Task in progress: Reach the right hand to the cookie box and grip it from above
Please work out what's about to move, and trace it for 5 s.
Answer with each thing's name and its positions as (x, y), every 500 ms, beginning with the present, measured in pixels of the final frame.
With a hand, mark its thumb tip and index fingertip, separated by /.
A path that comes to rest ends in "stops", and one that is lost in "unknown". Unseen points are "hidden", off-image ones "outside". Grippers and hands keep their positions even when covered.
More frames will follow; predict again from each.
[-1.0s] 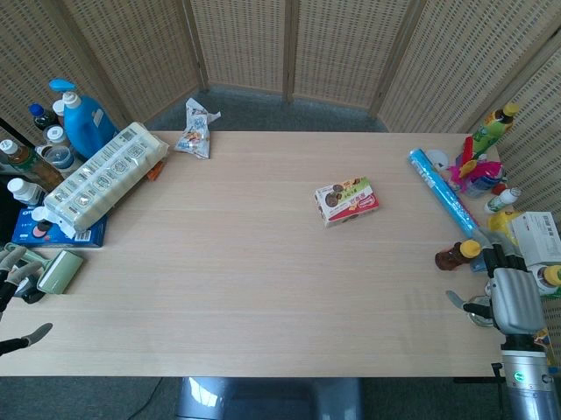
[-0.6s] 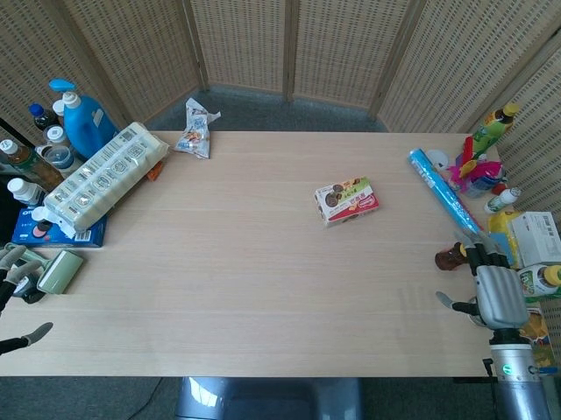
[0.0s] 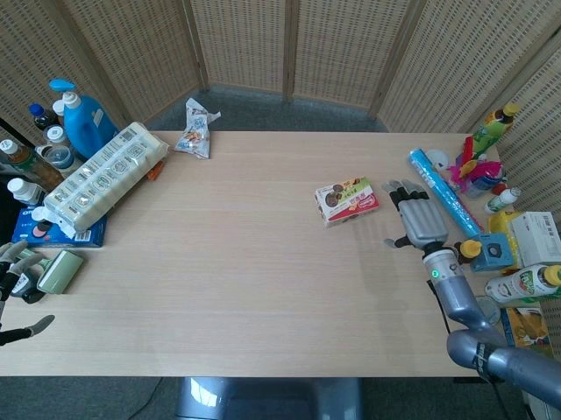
cookie box: (346, 202) (346, 202) (346, 202) (347, 216) (349, 238) (350, 241) (350, 241) (350, 241) (350, 241) (350, 241) (352, 234)
left robot hand: (53, 317)/(42, 255) (54, 312)/(42, 253) (57, 312)/(46, 253) (60, 314)/(50, 255) (60, 314)/(50, 255) (61, 314)/(52, 255) (61, 314)/(51, 255) (61, 313)/(52, 255) (61, 313)/(52, 255) (63, 314)/(55, 256) (66, 316)/(58, 258)
right robot hand: (385, 241)/(383, 185) (373, 234)/(366, 183) (368, 233)/(358, 198) (373, 256)/(357, 222) (380, 278)/(360, 241) (384, 281)/(357, 234) (367, 266)/(342, 219) (359, 260)/(337, 216) (358, 262)/(337, 220) (351, 259)/(331, 213) (355, 255)/(337, 212)

